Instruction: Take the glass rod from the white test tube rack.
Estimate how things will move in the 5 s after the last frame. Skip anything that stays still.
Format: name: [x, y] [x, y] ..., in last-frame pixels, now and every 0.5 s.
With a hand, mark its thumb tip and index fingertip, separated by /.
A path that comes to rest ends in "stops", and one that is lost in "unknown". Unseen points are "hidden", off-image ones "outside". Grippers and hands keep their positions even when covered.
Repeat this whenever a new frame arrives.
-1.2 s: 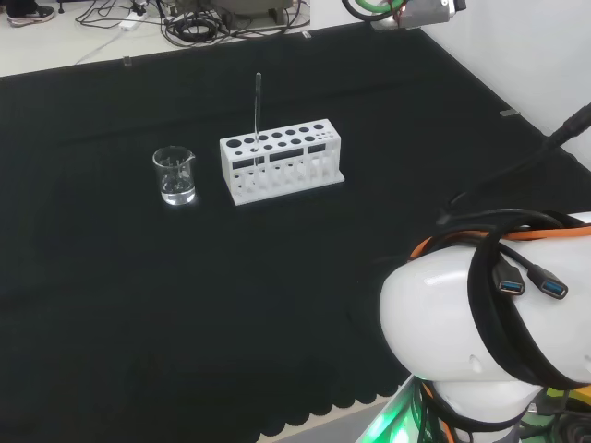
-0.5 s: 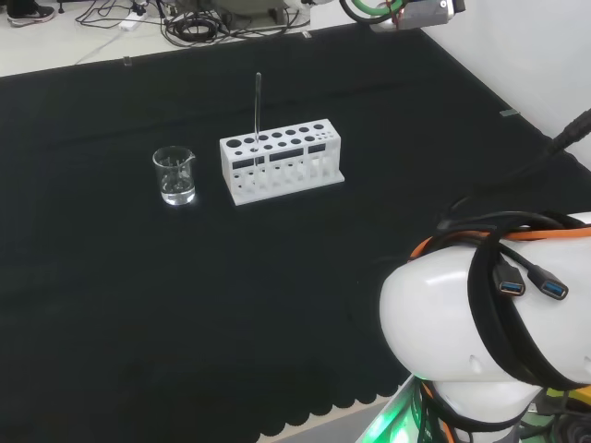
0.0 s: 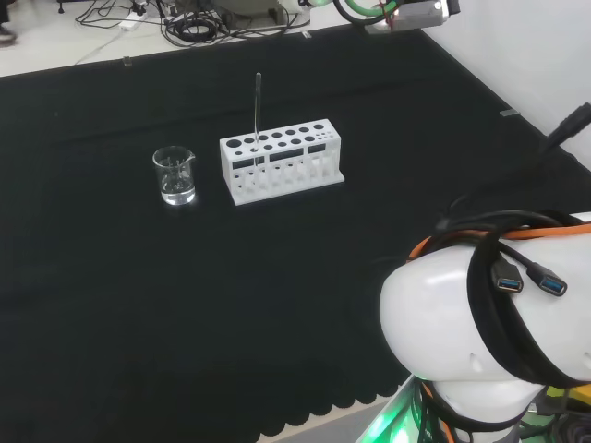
robot hand: [284, 4]/[303, 0] [269, 1]/[287, 0] [257, 0]/[276, 0] [247, 6]/[265, 0] [241, 14]/[258, 0] [240, 25]/[255, 0] [238, 41]/[251, 4] [235, 62]/[247, 22] [235, 75]/[246, 39] [237, 83]/[248, 50] [243, 89]/[251, 61]

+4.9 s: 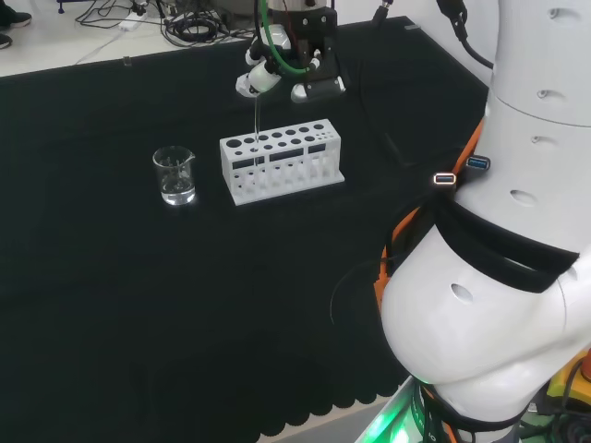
clear glass rod: [257, 130] [257, 130] [257, 130] [256, 130] [255, 125] [253, 115] [251, 104] [249, 93] [245, 84] [236, 78] [229, 76]
robot hand: [242, 88]/[250, 59] [249, 92]/[253, 69] [249, 92]/[252, 72] [252, 92]/[254, 78] [253, 91]/[254, 79] [251, 86]/[250, 73] [250, 82]/[247, 68] [248, 75]/[244, 61] [244, 64]/[241, 50] [235, 54]/[233, 39] [228, 48]/[226, 33]

